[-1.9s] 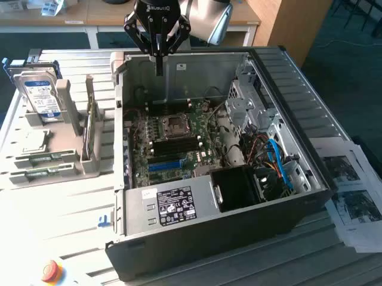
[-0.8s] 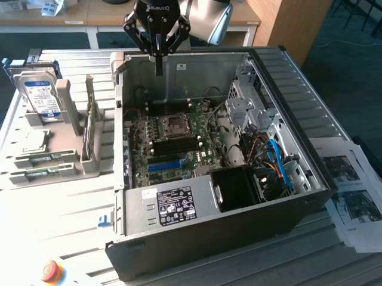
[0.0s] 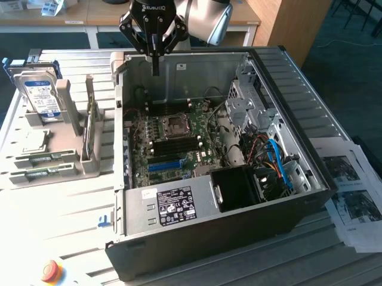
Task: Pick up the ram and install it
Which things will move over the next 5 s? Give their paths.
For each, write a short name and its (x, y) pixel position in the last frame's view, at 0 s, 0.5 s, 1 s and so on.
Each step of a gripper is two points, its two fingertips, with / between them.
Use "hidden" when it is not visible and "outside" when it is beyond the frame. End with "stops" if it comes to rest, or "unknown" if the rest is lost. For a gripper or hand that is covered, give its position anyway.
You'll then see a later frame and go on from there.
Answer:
black robot gripper: (154, 75)/(158, 75) (149, 75)/(153, 75) (145, 76)/(148, 76) (140, 76)/(143, 76) (134, 77)/(138, 77) (128, 77)/(131, 77) (121, 77)/(125, 77) (114, 78)/(118, 78) (107, 78)/(112, 78) (101, 79)/(105, 79) (93, 79)/(98, 79)

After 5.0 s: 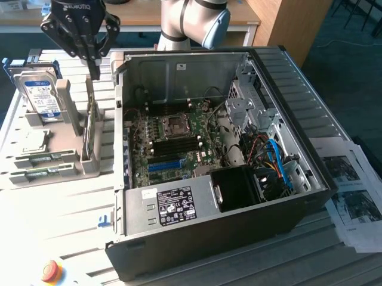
black robot gripper: (93, 79)/(98, 79) (86, 80)/(91, 80) (78, 81)/(83, 80) (71, 81)/(76, 80) (63, 82)/(68, 81) (54, 82)/(59, 81) (46, 83)/(51, 82) (37, 83)/(43, 82) (28, 84)/(34, 83) (20, 84)/(25, 84) (11, 85)/(17, 85)

